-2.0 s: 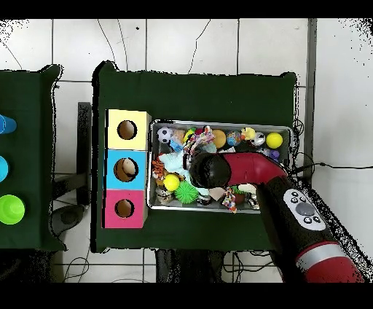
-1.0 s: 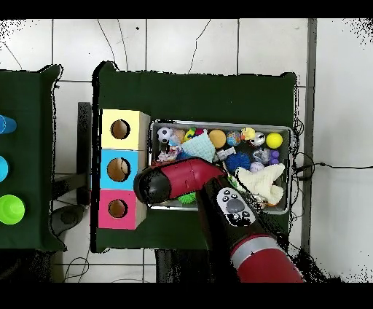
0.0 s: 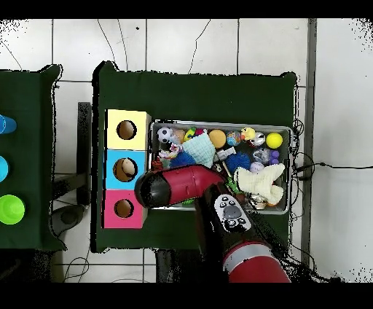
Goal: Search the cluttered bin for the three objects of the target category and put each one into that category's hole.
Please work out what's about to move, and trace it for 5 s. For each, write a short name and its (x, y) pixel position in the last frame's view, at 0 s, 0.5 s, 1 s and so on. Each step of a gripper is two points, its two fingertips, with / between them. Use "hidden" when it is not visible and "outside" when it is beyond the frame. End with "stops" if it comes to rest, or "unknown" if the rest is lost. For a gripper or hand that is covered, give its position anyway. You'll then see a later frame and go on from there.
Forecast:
blue spiky ball: (182, 163) (185, 163) (192, 163) (197, 166) (197, 166) (195, 165) stops
gripper: (152, 178)/(163, 176) (161, 175)/(172, 174) (180, 172)/(191, 172) (193, 175)/(203, 176) (193, 174)/(203, 175) (186, 173)/(197, 174) (178, 178)/(191, 179) (163, 184)/(177, 186) (134, 181)/(148, 181) (121, 182)/(135, 181) (126, 183)/(140, 183)

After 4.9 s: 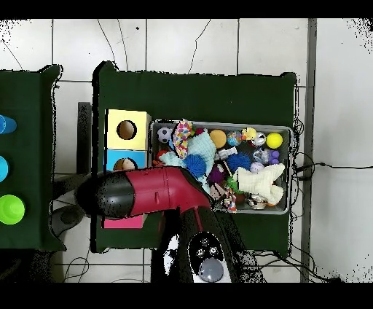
gripper: (124, 184)/(138, 184) (138, 171)/(151, 172) (145, 163)/(157, 165) (145, 163)/(157, 164) (146, 163)/(158, 164) (146, 163)/(158, 164) (146, 164)/(158, 165) (157, 172)/(168, 173) (158, 178)/(170, 179) (153, 187)/(164, 187) (153, 190)/(164, 189)

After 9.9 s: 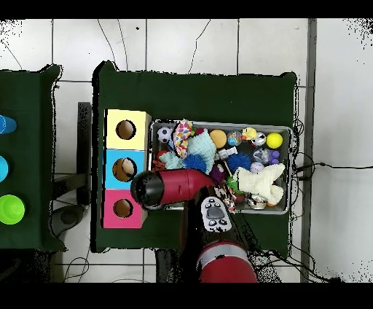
gripper: (154, 187)/(165, 187) (155, 179)/(166, 179) (156, 162)/(167, 162) (157, 136)/(168, 135) (159, 126)/(170, 126) (162, 131)/(173, 132) (163, 131)/(173, 131) (163, 133)/(173, 134) (161, 148)/(172, 148) (161, 152)/(171, 152) (163, 157)/(174, 158)

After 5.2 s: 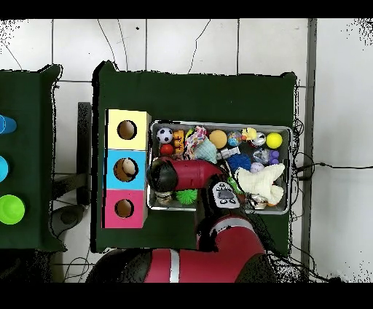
gripper: (163, 158)/(173, 158) (163, 159)/(173, 159) (161, 162)/(172, 162) (158, 165)/(168, 165) (157, 164)/(168, 165) (157, 164)/(168, 165) (157, 172)/(168, 172) (157, 175)/(168, 175) (157, 176)/(168, 177) (156, 176)/(167, 177) (157, 177)/(157, 177)

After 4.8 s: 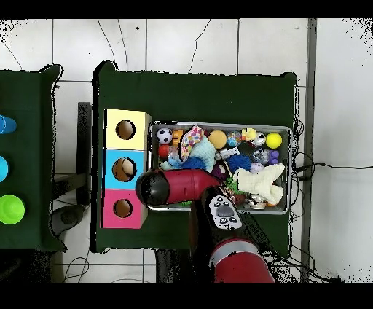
gripper: (158, 176)/(160, 176) (157, 177)/(157, 177) (157, 178)/(157, 178) (151, 178)/(163, 178) (152, 181)/(163, 181) (152, 182)/(163, 182) (152, 185)/(163, 185) (157, 191)/(168, 191) (158, 193)/(169, 194) (163, 195)/(163, 195) (163, 195)/(163, 195)

